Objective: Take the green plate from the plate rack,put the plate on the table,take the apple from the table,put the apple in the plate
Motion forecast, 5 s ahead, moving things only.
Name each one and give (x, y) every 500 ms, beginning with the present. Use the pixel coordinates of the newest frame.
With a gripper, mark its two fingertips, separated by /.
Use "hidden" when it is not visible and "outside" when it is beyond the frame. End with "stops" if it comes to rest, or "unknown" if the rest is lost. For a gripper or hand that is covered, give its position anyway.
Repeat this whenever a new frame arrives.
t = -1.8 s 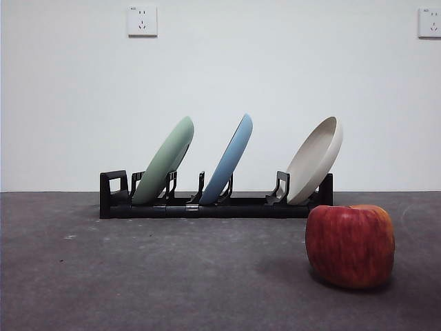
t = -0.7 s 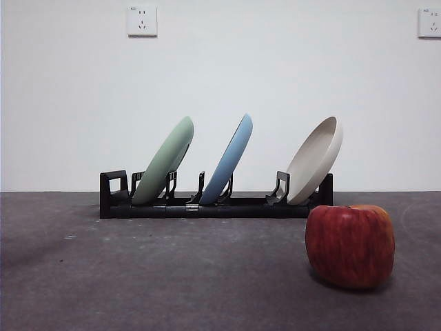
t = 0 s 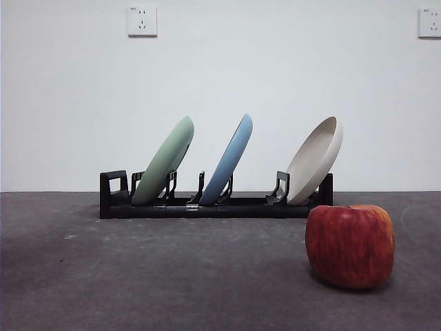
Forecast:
green plate: (163, 160) (163, 160) (163, 160) (163, 160) (163, 160) (163, 159) (164, 147) (155, 66) (174, 89) (167, 188) (165, 239)
left gripper: outside outside (46, 26)/(76, 0) (136, 74)/(175, 60) (154, 139)/(194, 138) (179, 141)/(185, 142) (181, 125)/(185, 126) (172, 39)/(175, 40) (190, 75)/(192, 79) (169, 193)/(173, 202) (156, 248)/(162, 266)

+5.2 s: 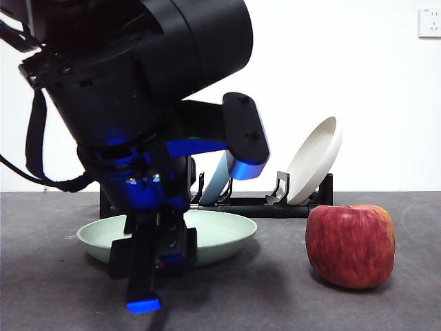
red apple: (350, 246) (350, 246) (350, 246) (350, 246) (351, 246) (335, 210) (253, 153) (198, 189) (180, 216) stops
left gripper: (156, 245)/(162, 269) (160, 197)/(172, 217) outside outside outside outside outside outside outside outside outside
right gripper: outside outside (349, 104)/(408, 143) (328, 174)/(393, 187) (316, 241)/(385, 232) (301, 216)/(369, 206) (222, 156)/(281, 157) (172, 196)/(221, 189) (154, 221)/(206, 208) (155, 200)/(212, 196) outside

